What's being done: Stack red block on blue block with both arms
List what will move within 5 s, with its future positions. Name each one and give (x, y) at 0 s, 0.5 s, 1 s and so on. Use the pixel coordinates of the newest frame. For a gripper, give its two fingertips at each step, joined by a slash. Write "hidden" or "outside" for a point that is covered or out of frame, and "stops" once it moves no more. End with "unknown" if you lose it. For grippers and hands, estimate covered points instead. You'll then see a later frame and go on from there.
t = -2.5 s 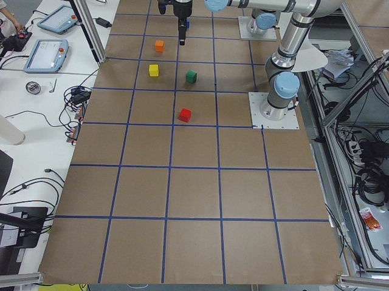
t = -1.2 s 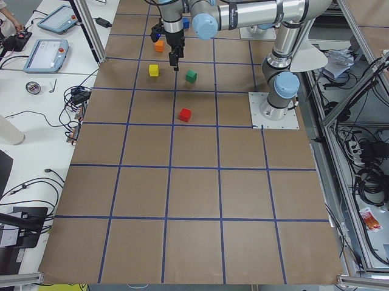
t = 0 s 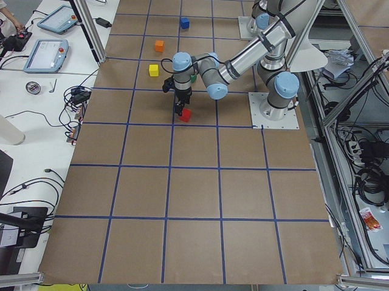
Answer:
red block: (185, 115) (185, 115) (181, 103) (177, 90) (175, 78) (178, 67) (180, 56) stops
robot's left gripper: (181, 116)/(187, 105) (181, 119)/(188, 108) (181, 118)/(185, 112) (175, 104)/(178, 98) (172, 73)/(173, 67) (179, 58)/(179, 52) (180, 61)/(180, 55) (177, 61)/(178, 53) (167, 55)/(169, 44) (167, 51)/(169, 39) (177, 46)/(178, 34)
robot's right gripper: outside outside outside outside outside outside outside outside outside (187, 1)/outside (179, 16)/(181, 9)

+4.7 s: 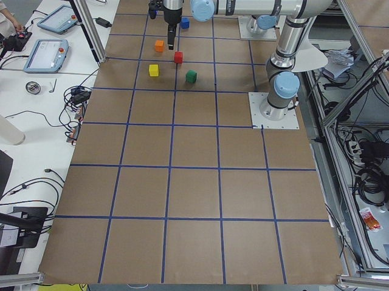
red block: (178, 58) (178, 58) (178, 58) (178, 58) (178, 58) (178, 57) (176, 45) (174, 33) hidden hidden hidden
robot's left gripper: (172, 50)/(173, 38) (177, 46)/(179, 35) stops
robot's right gripper: (184, 5)/outside (177, 24)/(179, 16) (177, 40)/(178, 32) (177, 51)/(178, 43) (178, 59)/(178, 51) (178, 61)/(179, 53) (178, 60)/(178, 55) (174, 45)/(175, 41) (174, 21)/(175, 16) (178, 13)/(178, 8) (184, 11)/(183, 7)

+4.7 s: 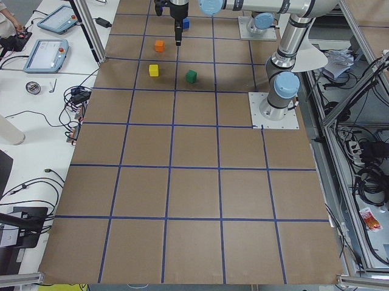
robot's right gripper: (180, 12)/(179, 8) (184, 12)/(183, 8) (185, 15)/(183, 11) (183, 15)/(181, 11) (182, 16)/(180, 12) (182, 18)/(181, 14) (183, 18)/(181, 15) (184, 20)/(183, 16) (185, 20)/(183, 16) (185, 19)/(182, 13) (185, 8)/(184, 2)

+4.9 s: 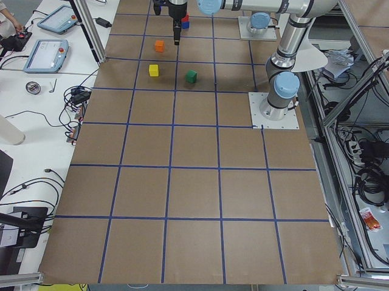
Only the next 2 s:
robot's right gripper: (185, 10)/(183, 3) outside outside outside outside

